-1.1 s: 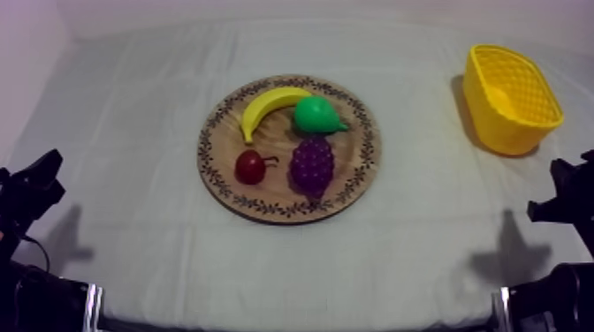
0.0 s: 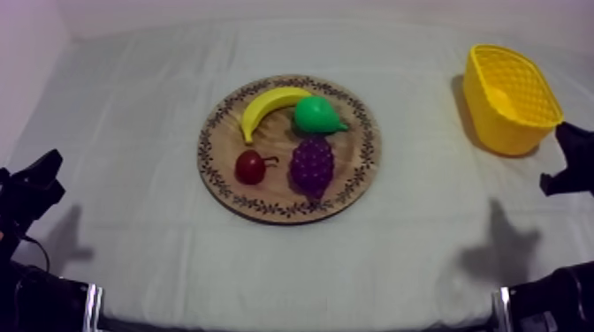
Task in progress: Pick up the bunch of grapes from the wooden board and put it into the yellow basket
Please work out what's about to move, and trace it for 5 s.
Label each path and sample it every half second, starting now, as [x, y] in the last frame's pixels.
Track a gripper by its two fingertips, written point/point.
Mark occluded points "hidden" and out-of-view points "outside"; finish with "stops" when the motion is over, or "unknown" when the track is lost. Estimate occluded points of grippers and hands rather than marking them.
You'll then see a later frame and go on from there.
purple grape bunch: [313, 169] [313, 169] [313, 169] [313, 169] [313, 169] [313, 169] [313, 169] [313, 169] [313, 169] [329, 152] [366, 109]
robot's right gripper: [566, 133]/[566, 133] [530, 58]/[530, 57] outside outside [339, 11]/[340, 11] [328, 56]/[333, 55] [292, 67]/[370, 47] [289, 111]/[362, 88] [292, 159]/[353, 134] [290, 169]/[345, 145] [299, 156]/[337, 140]

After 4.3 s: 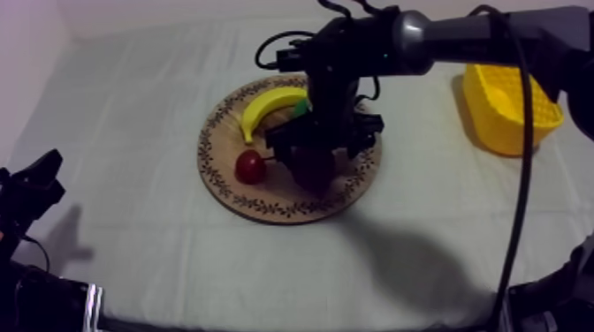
purple grape bunch: [314, 169] [351, 126] [389, 83] [426, 40] [477, 55] [528, 70] [517, 96] [513, 100] [510, 103] stops
green pear: [317, 116] [319, 124] [321, 132] [323, 140] [320, 130] [316, 120] [317, 137] [316, 133] [315, 128] [314, 133] [316, 121]
robot's right gripper: [292, 167]/[349, 142] [296, 162]/[336, 144] [317, 130]/[358, 116] [401, 29]/[443, 24] outside [510, 55]/[541, 54] [497, 79]/[529, 79] [495, 74]/[534, 73] [534, 70]/[568, 71] [559, 109]/[581, 108] [558, 152]/[560, 152]

